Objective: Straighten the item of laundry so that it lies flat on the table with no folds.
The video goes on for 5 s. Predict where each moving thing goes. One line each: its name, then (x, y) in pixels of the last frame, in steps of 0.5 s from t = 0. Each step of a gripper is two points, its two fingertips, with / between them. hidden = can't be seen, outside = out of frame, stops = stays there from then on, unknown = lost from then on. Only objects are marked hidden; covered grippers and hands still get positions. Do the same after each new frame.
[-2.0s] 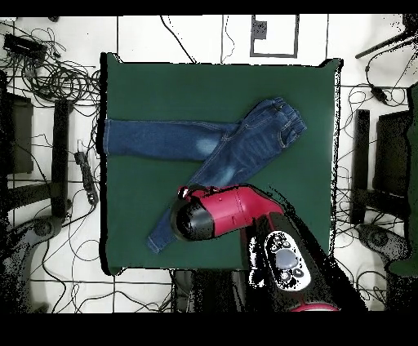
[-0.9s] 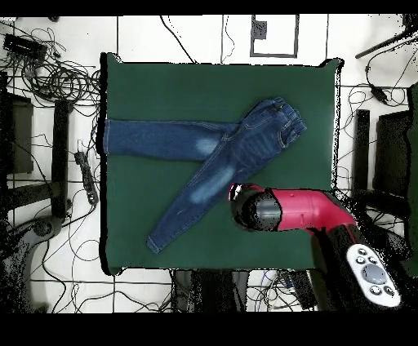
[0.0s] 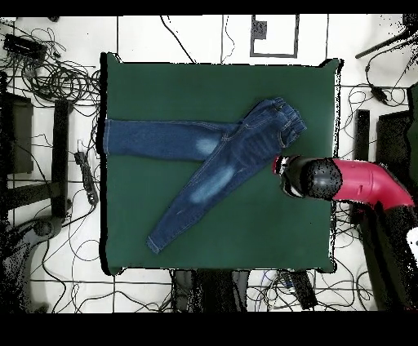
gripper: (281, 162)/(294, 166) (292, 150)/(305, 151) (296, 137)/(310, 138) (295, 132)/(308, 133) (296, 125)/(310, 126) (290, 120)/(303, 121) (286, 116)/(299, 118) (291, 115)/(291, 115) (290, 114)/(290, 114) (292, 117)/(292, 117) (295, 123)/(295, 123)

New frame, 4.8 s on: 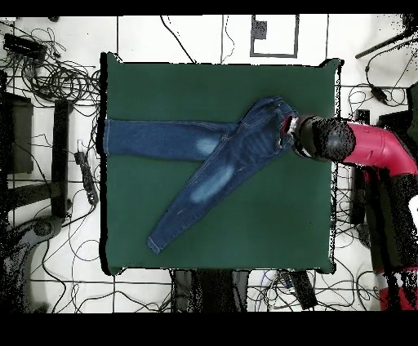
blue denim jeans: (208, 157) (208, 158) (208, 160) (209, 162) (210, 165) (210, 166) (211, 167) stops
gripper: (295, 122)/(295, 122) (293, 126)/(293, 126) (293, 137)/(293, 137) (297, 154)/(297, 154) (302, 171)/(302, 171) (304, 175)/(304, 175) (306, 179)/(306, 179) (311, 181)/(311, 181) (311, 177)/(311, 177) (307, 165)/(307, 165) (314, 155)/(314, 155)

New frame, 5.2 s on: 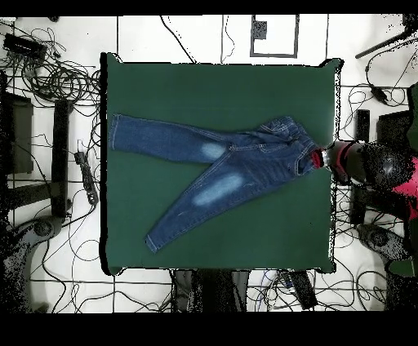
gripper: (317, 150)/(317, 150) (324, 138)/(324, 138) (321, 127)/(334, 125) (327, 116)/(342, 115) (325, 107)/(340, 104) (305, 94)/(320, 91) (311, 93)/(326, 91) (319, 102)/(333, 99) (314, 94)/(329, 90) (310, 89)/(325, 84) (308, 85)/(324, 80)

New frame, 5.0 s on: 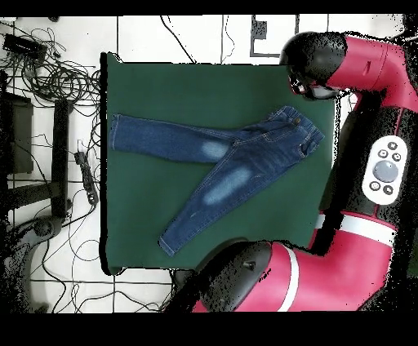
gripper: (308, 85)/(324, 80) (303, 80)/(319, 77) (294, 73)/(310, 73) (289, 68)/(305, 69) (278, 70)/(294, 71) (257, 78)/(271, 78) (251, 82)/(266, 81) (274, 73)/(289, 74) (309, 73)/(326, 74) (313, 79)/(330, 80) (316, 80)/(333, 81)

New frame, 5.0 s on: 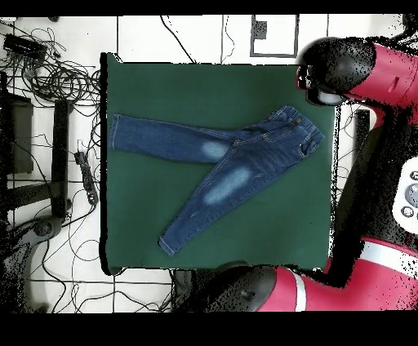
gripper: (316, 80)/(333, 81) (315, 82)/(332, 83) (313, 85)/(329, 86) (313, 85)/(330, 85) (312, 81)/(329, 82) (305, 79)/(322, 79) (297, 84)/(313, 84) (292, 82)/(308, 82) (282, 82)/(297, 82) (273, 87)/(288, 87) (264, 95)/(278, 95)

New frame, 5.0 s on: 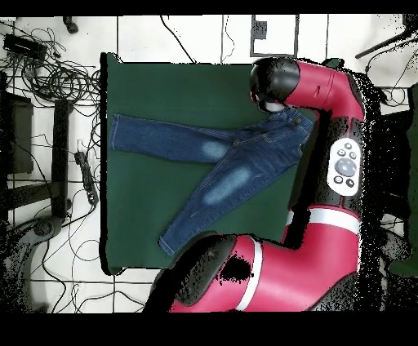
gripper: (264, 95)/(278, 95) (258, 98)/(272, 98) (257, 103)/(270, 103) (265, 107)/(278, 108) (272, 110)/(286, 111) (275, 113)/(289, 113) (273, 118)/(286, 118) stops

